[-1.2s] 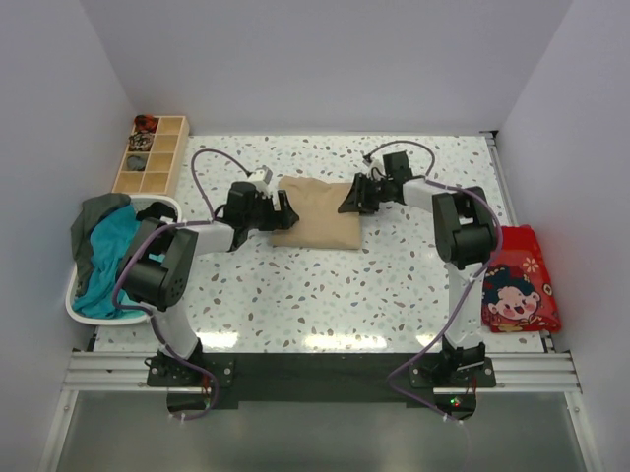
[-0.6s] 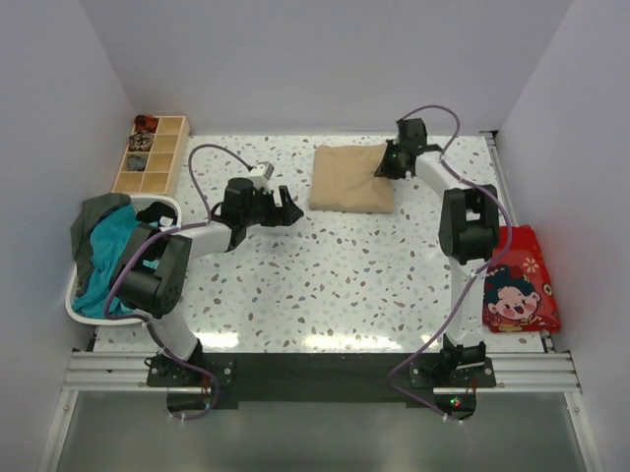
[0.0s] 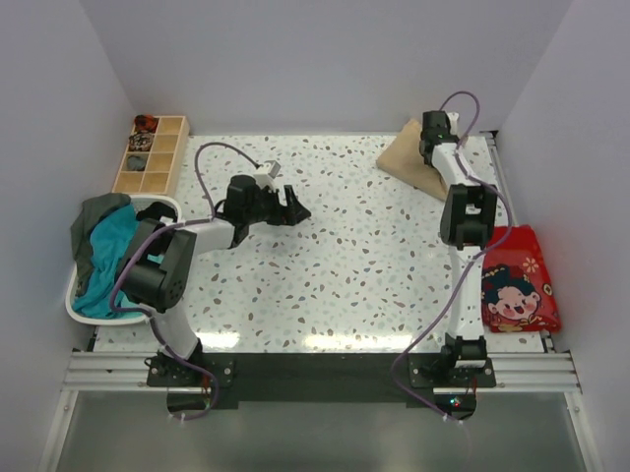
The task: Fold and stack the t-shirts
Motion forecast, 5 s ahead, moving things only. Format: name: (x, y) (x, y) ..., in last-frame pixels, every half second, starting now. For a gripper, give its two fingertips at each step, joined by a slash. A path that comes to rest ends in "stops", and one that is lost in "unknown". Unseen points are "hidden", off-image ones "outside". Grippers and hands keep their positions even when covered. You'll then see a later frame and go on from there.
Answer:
folded tan t-shirt: (417, 160) (455, 165) (452, 161) (447, 163) (444, 160) (435, 167) (410, 182) (421, 173) (449, 155) (461, 155) (466, 155)
robot's right gripper: (450, 167)/(451, 167) (484, 185)/(485, 186) (471, 180)/(471, 181) (460, 183)/(460, 184) (464, 167)/(464, 168) (428, 180)/(429, 180) (391, 190)/(392, 190) (448, 165)/(448, 165) (477, 157)/(478, 157) (480, 157)/(508, 162) (450, 154)/(480, 160)

